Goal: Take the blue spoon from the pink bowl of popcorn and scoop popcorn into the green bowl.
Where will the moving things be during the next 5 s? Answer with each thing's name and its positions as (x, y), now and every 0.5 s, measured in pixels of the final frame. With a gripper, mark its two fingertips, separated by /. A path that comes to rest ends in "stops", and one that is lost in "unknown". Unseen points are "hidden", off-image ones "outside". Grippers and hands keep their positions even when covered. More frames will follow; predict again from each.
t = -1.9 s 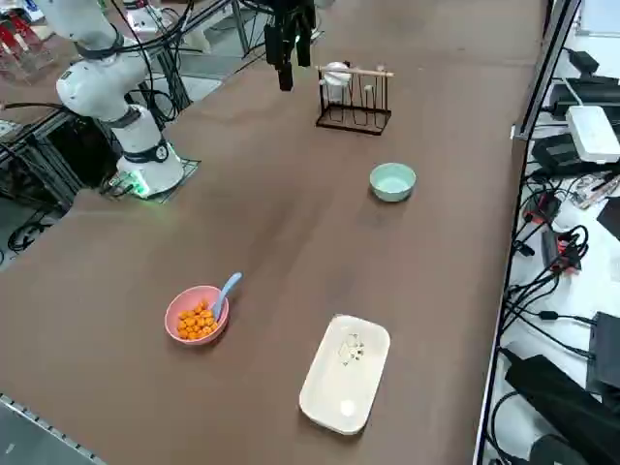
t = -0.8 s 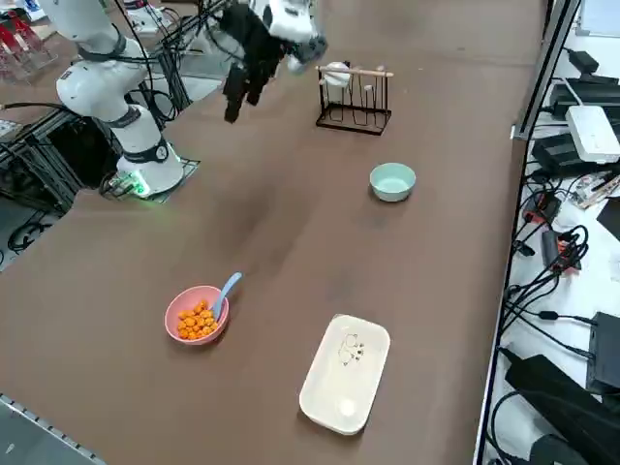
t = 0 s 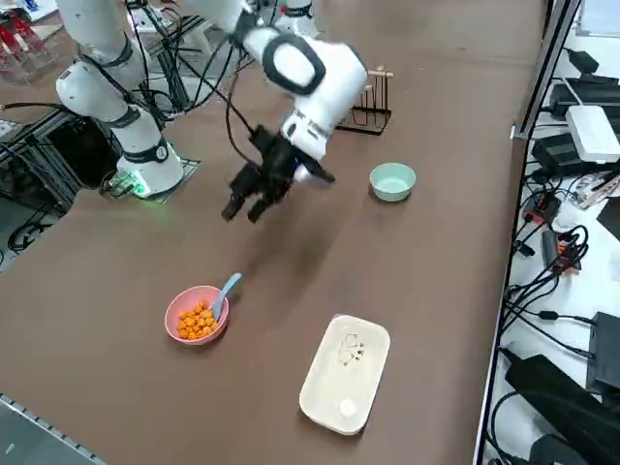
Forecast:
light blue spoon: (222, 298) (222, 298) (222, 298) (222, 298) (222, 298) (219, 290) (217, 282) (256, 244) (309, 196) (351, 155) (375, 132)
small portion of orange popcorn: (207, 316) (207, 316) (207, 316) (207, 316) (207, 316) (206, 307) (206, 298) (248, 260) (304, 213) (349, 173) (375, 151)
gripper: (226, 216)/(252, 219) (230, 257)/(253, 266) (223, 273)/(245, 283) (220, 281)/(233, 287) (223, 282)/(228, 285) (224, 278)/(226, 280) (222, 265)/(224, 267) (251, 225)/(253, 228) (312, 170)/(313, 173) (354, 128)/(356, 131) (372, 104)/(373, 108)

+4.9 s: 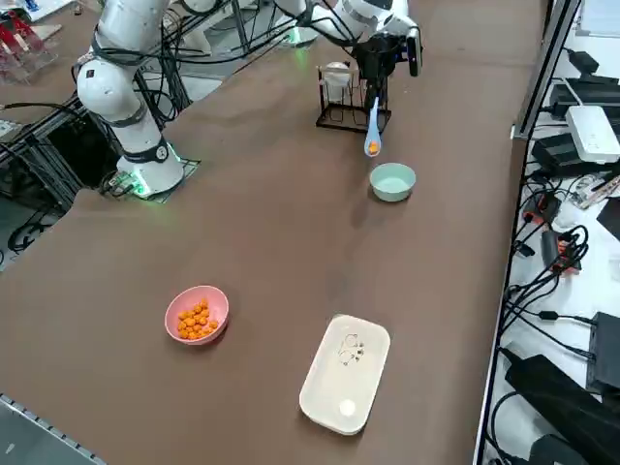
light blue spoon: (373, 131) (381, 137) (389, 143) (382, 139) (354, 158) (305, 198) (252, 239) (241, 259) (231, 278) (220, 297) (220, 297)
small portion of orange popcorn: (373, 147) (380, 162) (387, 176) (399, 183) (405, 187) stops
gripper: (369, 107)/(370, 111) (378, 108)/(379, 111) (385, 124)/(386, 125) (389, 120)/(391, 120) (353, 129)/(355, 130) (310, 174)/(312, 176) (257, 214)/(260, 216) (222, 264)/(225, 265) (211, 268)/(222, 272) (211, 245)/(238, 254) (240, 203)/(273, 207)

